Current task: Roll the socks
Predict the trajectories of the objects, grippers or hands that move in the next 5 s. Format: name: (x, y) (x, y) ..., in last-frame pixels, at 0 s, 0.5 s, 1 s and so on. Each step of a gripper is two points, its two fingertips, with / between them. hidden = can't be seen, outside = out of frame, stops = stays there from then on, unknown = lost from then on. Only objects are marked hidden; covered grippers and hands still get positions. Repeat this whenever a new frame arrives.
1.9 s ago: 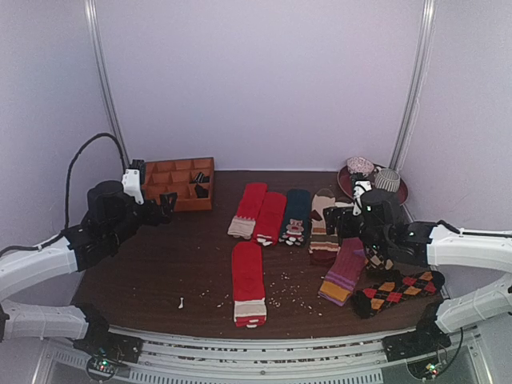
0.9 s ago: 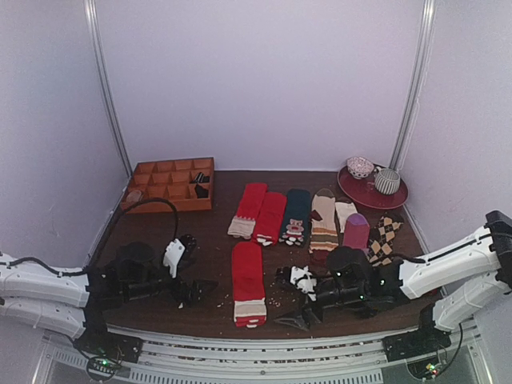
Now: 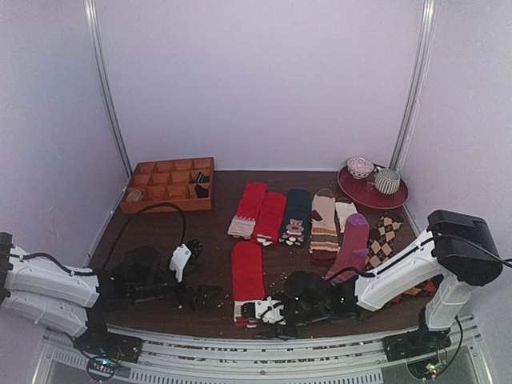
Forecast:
left gripper: (223, 288)/(213, 300) (223, 288)/(213, 300) (223, 290)/(214, 302) (231, 306)/(224, 314) (246, 312)/(237, 322) (253, 313)/(247, 320) (253, 308)/(251, 311) (252, 307)/(251, 310) stops
right gripper: (255, 335)/(278, 338) (250, 325)/(267, 329) (252, 315)/(257, 318) (251, 306)/(254, 310) (253, 306)/(256, 310) (254, 306)/(257, 310) (254, 306)/(257, 310) (256, 305)/(259, 309) (265, 303)/(276, 308) (265, 306)/(280, 311) (259, 312)/(277, 318)

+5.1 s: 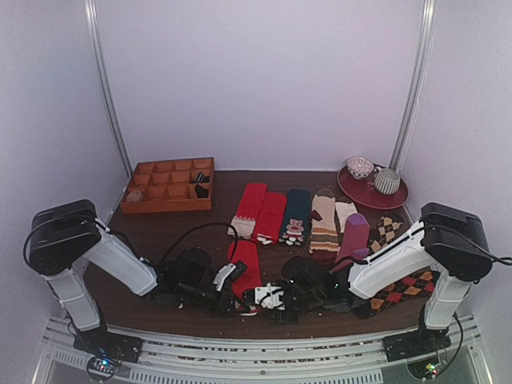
left gripper: (249, 309)/(247, 311) (250, 308)/(249, 313) (228, 303)/(218, 315) (235, 310)/(224, 321) (250, 313)/(242, 320) (247, 307)/(241, 317) (247, 308)/(240, 317) (246, 307)/(240, 315) (246, 305)/(241, 313) (247, 304)/(243, 311) (251, 305)/(249, 308)
right gripper: (258, 313)/(277, 319) (261, 305)/(270, 312) (255, 302)/(258, 307) (258, 303)/(262, 308) (259, 303)/(262, 308) (259, 303)/(262, 308) (259, 303)/(262, 308) (259, 303)/(262, 308) (259, 303)/(262, 308) (259, 303)/(263, 308) (264, 300)/(270, 305)

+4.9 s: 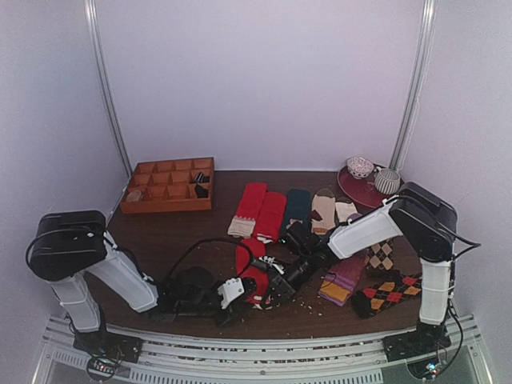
left gripper: (250, 306)/(248, 309) (254, 301)/(252, 304) (254, 301)/(252, 305) (254, 302)/(252, 305) (253, 305)/(252, 309) (240, 310)/(232, 319) (231, 309)/(219, 320) (233, 298)/(224, 311) (238, 299)/(232, 308) (244, 298)/(241, 304) (247, 295)/(245, 300)
right gripper: (260, 303)/(263, 308) (276, 289)/(292, 293) (273, 302)/(292, 308) (268, 310)/(289, 317) (264, 309)/(283, 317) (256, 302)/(268, 307) (251, 297)/(256, 300) (250, 298)/(255, 301) (250, 298)/(254, 301) (255, 299)/(262, 303) (271, 304)/(284, 312)

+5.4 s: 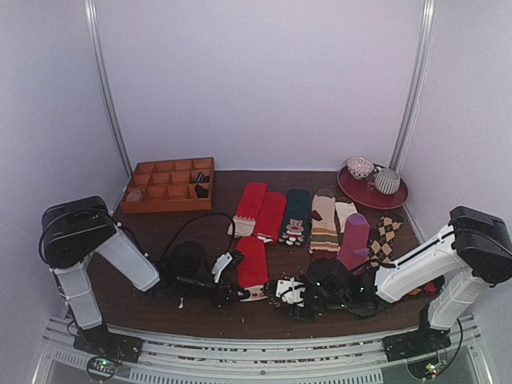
red sock with beige band: (252, 269) (252, 268) (251, 267) (250, 265) (253, 272) (256, 280) stops
left gripper: (250, 293)/(248, 297) (245, 295)/(240, 301) (239, 298)/(230, 305) (234, 301)/(221, 310) (239, 304)/(228, 313) (245, 305)/(236, 316) (250, 311)/(245, 316) (250, 307)/(249, 311) (252, 308)/(250, 311) (253, 308)/(251, 311) (247, 305)/(240, 312)
right gripper: (282, 307)/(301, 318) (271, 302)/(289, 311) (263, 297)/(279, 304) (254, 291)/(265, 296) (255, 297)/(262, 302) (257, 304)/(260, 308) (257, 305)/(261, 309) (267, 303)/(273, 309) (270, 306)/(284, 312) (269, 308)/(287, 315) (262, 306)/(273, 311)

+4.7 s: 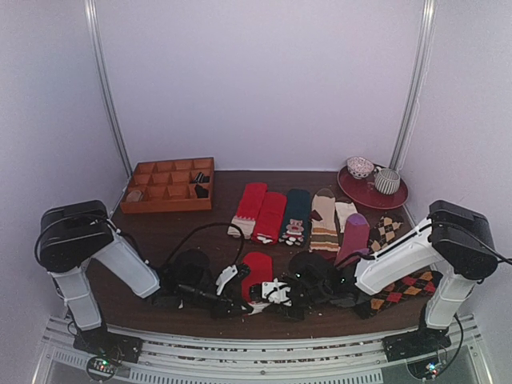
red sock with beige band: (257, 282) (260, 280) (261, 279) (261, 279) (261, 279) (261, 279) (261, 279) (267, 277) (272, 275) (272, 276) (275, 279)
left gripper: (253, 308)/(251, 311) (242, 302)/(228, 312) (250, 311)/(238, 320) (248, 304)/(240, 314) (245, 305)/(236, 315) (244, 302)/(237, 311) (248, 301)/(245, 306) (255, 299)/(253, 302) (262, 296)/(260, 299) (260, 296)/(257, 300) (246, 299)/(233, 308)
right gripper: (266, 309)/(283, 315) (258, 303)/(263, 307) (259, 302)/(262, 306) (259, 302)/(262, 306) (259, 302)/(262, 306) (259, 302)/(262, 306) (260, 301)/(264, 306) (267, 300)/(280, 306) (272, 298)/(293, 306) (271, 297)/(288, 304) (273, 296)/(277, 300)

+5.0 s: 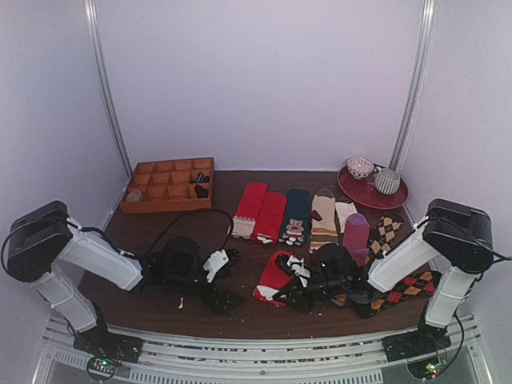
left gripper: (245, 299)/(231, 309) (260, 298)/(254, 305) (268, 298)/(266, 303) (267, 298)/(265, 303) (268, 296)/(266, 300) (266, 297)/(264, 301) (266, 297)/(264, 301) (266, 297)/(264, 301) (254, 299)/(247, 304) (254, 290)/(243, 297) (262, 297)/(257, 303)
right gripper: (273, 296)/(277, 300) (274, 297)/(278, 301) (274, 297)/(278, 301) (274, 297)/(278, 301) (275, 298)/(280, 303) (286, 303)/(305, 313) (279, 310)/(299, 320) (277, 309)/(294, 319) (271, 300)/(282, 307) (268, 297)/(273, 301) (268, 298)/(272, 302)

